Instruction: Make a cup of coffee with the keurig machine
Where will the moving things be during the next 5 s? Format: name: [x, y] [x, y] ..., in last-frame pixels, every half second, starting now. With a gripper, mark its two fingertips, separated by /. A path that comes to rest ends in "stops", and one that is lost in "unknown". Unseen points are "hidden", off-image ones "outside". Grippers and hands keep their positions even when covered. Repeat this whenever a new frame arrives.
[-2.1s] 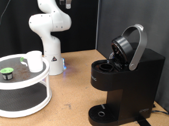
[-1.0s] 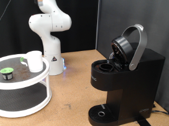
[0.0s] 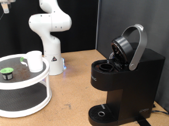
coffee pod with green lid: [7, 73] [7, 73] [7, 73] [7, 73] [7, 73] [7, 73] [7, 73] [7, 73] [6, 74] [5, 73] [2, 67]
white robot gripper: [7, 13]/[6, 10] [9, 18]/[7, 16] [11, 24]/[8, 23] [15, 38]/[12, 38] [13, 48]/[10, 48] [11, 59]/[8, 59] [12, 69]/[7, 68] [16, 72]/[0, 70] [14, 73]/[0, 70] [12, 73]/[0, 69] [8, 67]/[0, 64]

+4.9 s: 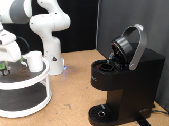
coffee pod with green lid: [3, 69] [1, 60] [12, 58] [22, 57] [42, 48] [54, 43] [72, 29] [87, 28] [92, 35] [96, 42] [101, 51]
white robot gripper: [9, 69]/[0, 66] [4, 58]/[0, 55] [14, 57]/[9, 54] [24, 56]/[18, 53] [42, 46]/[37, 44] [54, 41]/[50, 39] [72, 29]/[67, 27] [88, 28]/[83, 26] [94, 36]/[88, 33] [99, 44]/[93, 40] [103, 52]/[97, 48]

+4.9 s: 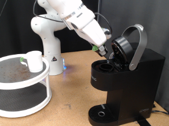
coffee pod with green lid: [101, 50] [103, 58] [104, 62] [105, 63] [106, 64] [106, 65] [106, 65] [108, 64] [107, 63] [106, 66] [106, 67]
white robot gripper: [103, 50]/[97, 47] [105, 60]/[99, 55] [107, 65]/[101, 59] [109, 66]/[100, 59] [110, 67]/[100, 59] [112, 65]/[99, 57] [111, 62]/[97, 54] [112, 62]/[98, 54] [111, 60]/[97, 53] [109, 57]/[94, 50] [105, 58]/[94, 52]

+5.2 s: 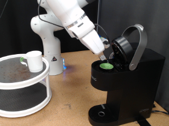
white robot gripper: [104, 60]/[95, 54] [99, 53]/[93, 49] [93, 40]/[88, 37] [93, 25]/[87, 23] [105, 19]/[98, 17] [121, 15]/[111, 13] [138, 8]/[124, 7] [156, 8]/[141, 7] [161, 15]/[148, 14] [156, 22]/[148, 20] [148, 25]/[144, 23]

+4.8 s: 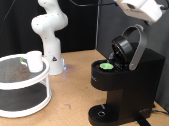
black Keurig lid with silver handle: [129, 47] [129, 47] [127, 47] [122, 49] [116, 54] [113, 60] [113, 62] stops
white robot gripper: [151, 25]/[146, 23] [145, 26]/[141, 24] [138, 26]/[134, 25] [127, 27]/[123, 26] [110, 35]/[107, 34] [98, 50]/[95, 48] [96, 56]/[94, 54] [99, 48]/[96, 46] [98, 37]/[96, 36] [87, 36]/[85, 35] [69, 32]/[68, 30]

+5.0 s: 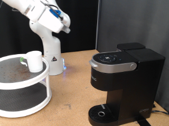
white robot gripper: [69, 32]/[68, 30] [58, 32]/[57, 30] [43, 29]/[42, 27] [32, 27]/[32, 25] [24, 27]/[24, 25] [18, 32]/[18, 30] [17, 46]/[19, 42] [17, 56]/[20, 50] [22, 62]/[24, 54] [25, 63]/[25, 55] [26, 61]/[26, 57]

